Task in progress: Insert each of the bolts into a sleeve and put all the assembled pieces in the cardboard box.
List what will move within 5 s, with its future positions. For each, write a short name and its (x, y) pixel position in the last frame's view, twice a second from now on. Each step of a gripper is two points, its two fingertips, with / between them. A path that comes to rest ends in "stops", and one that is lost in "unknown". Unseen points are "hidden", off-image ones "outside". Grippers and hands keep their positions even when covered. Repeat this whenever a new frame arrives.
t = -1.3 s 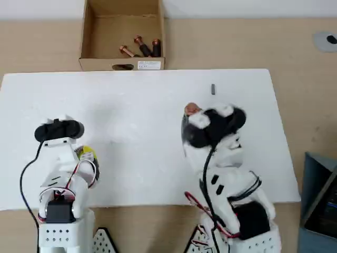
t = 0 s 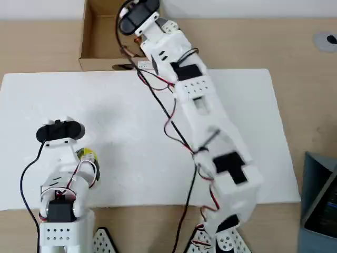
copper bolt in black sleeve: (143, 47) (143, 47) hidden hidden (135, 47) stops
right gripper: (144, 35)/(153, 30) (140, 40)/(148, 35) (134, 40)/(145, 33) (132, 36)/(145, 26) (138, 28)/(151, 17) (176, 24)/(191, 13) (234, 27)/(252, 19) (251, 59)/(270, 53) (236, 110)/(251, 105) (220, 136)/(232, 132) (209, 142)/(219, 139)

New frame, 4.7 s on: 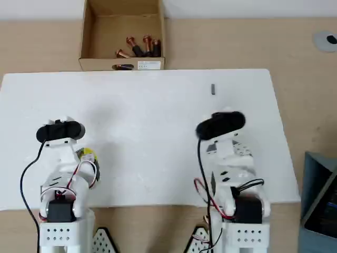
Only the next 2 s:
right gripper: (212, 140)/(222, 137) (206, 145)/(216, 141) (203, 148)/(213, 143) stops

